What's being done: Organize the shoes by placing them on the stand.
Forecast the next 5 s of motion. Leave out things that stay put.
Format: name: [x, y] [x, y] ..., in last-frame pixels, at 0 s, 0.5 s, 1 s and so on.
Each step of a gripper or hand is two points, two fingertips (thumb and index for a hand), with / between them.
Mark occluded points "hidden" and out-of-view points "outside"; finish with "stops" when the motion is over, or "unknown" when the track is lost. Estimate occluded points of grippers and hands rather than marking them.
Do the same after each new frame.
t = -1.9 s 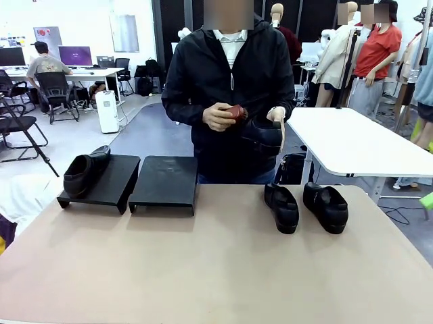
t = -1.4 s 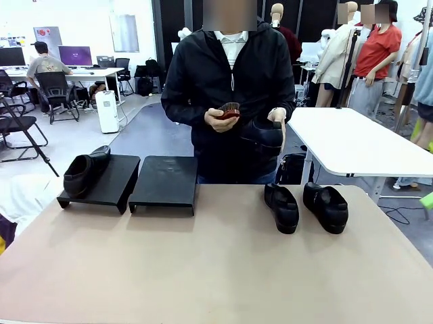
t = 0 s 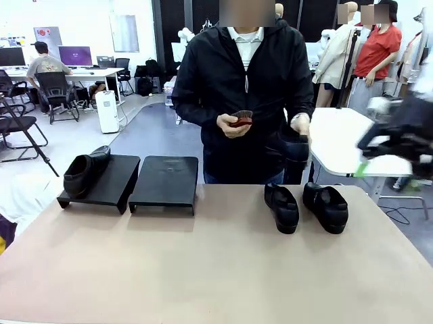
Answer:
black leather shoe: [282, 208] [282, 208] [282, 208] [282, 208] [282, 208] [282, 208] [282, 208] [282, 208] [282, 208] [287, 207] [294, 206]
black leather shoe: [288, 148] [349, 165] [361, 198] [362, 204] [363, 209] stops
red-brown shoe brush: [241, 119] [252, 120] [252, 120] [238, 146] [227, 166] hidden hidden hidden hidden hidden hidden
hand on the left: [237, 119]/[250, 126] [249, 121]/[261, 127] [249, 121]/[261, 127] [237, 147]/[244, 153] [227, 167]/[231, 173] outside outside outside outside outside outside
hand on the right: [303, 136]/[309, 159] [369, 153]/[371, 163] [380, 193]/[387, 200] outside outside [282, 184]/[287, 191] outside outside outside outside outside
robot's right gripper: [394, 193]/[355, 176] outside outside [341, 186]/[308, 174] [304, 192]/[277, 187] [304, 189]/[277, 185] [287, 191]/[263, 190] [285, 199]/[262, 198] [281, 203]/[264, 202] [276, 207]/[272, 207] [279, 203]/[278, 202]

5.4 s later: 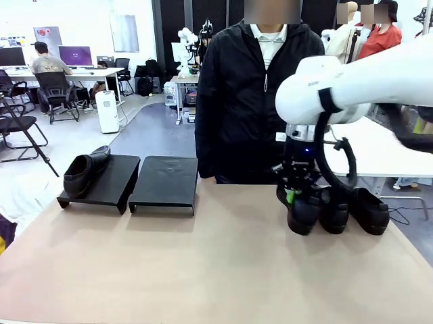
black leather shoe: [299, 206] [321, 242] [272, 245] [228, 248] [207, 248] stops
hand on the right: outside [288, 186]/[292, 193] outside outside outside outside [281, 187]/[286, 194] [280, 187]/[285, 194] stops
robot's right gripper: [294, 201]/[293, 201] [313, 237]/[312, 237] [297, 237]/[296, 237] [205, 251]/[203, 251] [195, 248]/[194, 248] [200, 247]/[190, 247] [208, 232]/[180, 232] [280, 216]/[241, 205] [371, 198]/[349, 161] [364, 206]/[338, 172] [367, 206]/[341, 172]

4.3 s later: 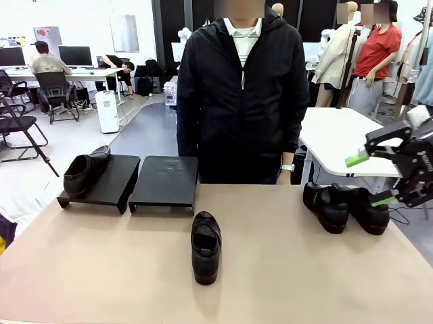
hand on the right: [277, 186]/[282, 194] [278, 187]/[283, 194] [278, 187]/[283, 194] [277, 187]/[282, 194] [278, 187]/[283, 194] [281, 186]/[285, 194] [285, 185]/[289, 193] [286, 185]/[291, 192] [285, 184]/[290, 192] [284, 183]/[289, 191] [282, 185]/[287, 193]
robot's left gripper: outside outside outside outside [133, 199]/[104, 186] [179, 211]/[145, 204] [188, 225]/[153, 221] [206, 239]/[173, 243] [205, 246]/[175, 253] [199, 252]/[182, 256] [197, 251]/[196, 252]
robot's right gripper: [371, 200]/[349, 164] [366, 206]/[340, 172] stops

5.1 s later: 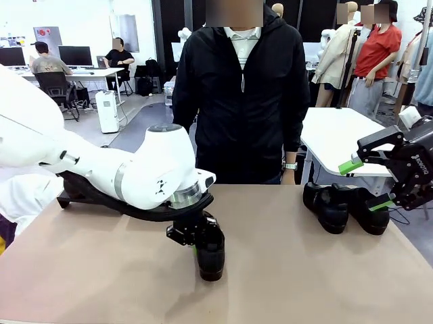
black leather shoe: [209, 246] [170, 232] [132, 219] [93, 206] [101, 192] [119, 159] [117, 159] [112, 161] [110, 173] stops
robot's left gripper: [200, 250]/[198, 250] [175, 228]/[174, 228] [60, 207]/[58, 207] [68, 210]/[67, 210] [77, 195]/[76, 195] [111, 162]/[110, 162] [101, 166]/[100, 166] [98, 167]/[97, 167] [103, 164]/[92, 163] [108, 157]/[83, 155] [82, 176]/[60, 181]

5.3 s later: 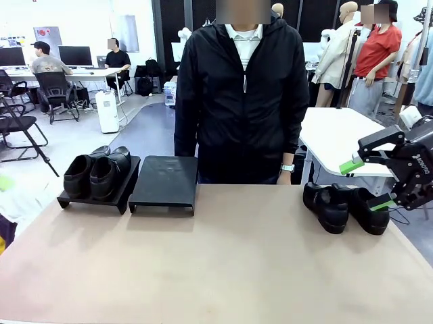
robot's left gripper: [3, 189]/outside outside stops
robot's right gripper: [369, 205]/[343, 171] [369, 205]/[343, 171] [369, 205]/[343, 171] [369, 205]/[343, 171] [349, 202]/[318, 177] [361, 172]/[332, 167] [359, 172]/[331, 167] [358, 185]/[333, 180] [355, 195]/[330, 190] [353, 201]/[328, 195] [346, 204]/[330, 201]

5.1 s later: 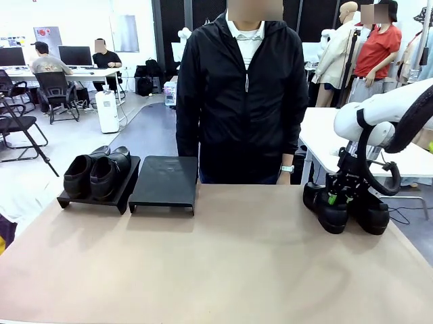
black leather shoe: [327, 207] [322, 207] [319, 196] [338, 201] [346, 205] [311, 209] [239, 242] [221, 253] [214, 258] stops
robot's right gripper: [344, 205]/[331, 202] [337, 203]/[336, 202] [333, 192]/[332, 191] [355, 190]/[354, 190] [367, 206]/[367, 206] [344, 203]/[344, 203] [258, 242]/[257, 242] [224, 262]/[223, 261] [229, 261]/[222, 259] [247, 250]/[225, 241] [348, 238]/[314, 224]

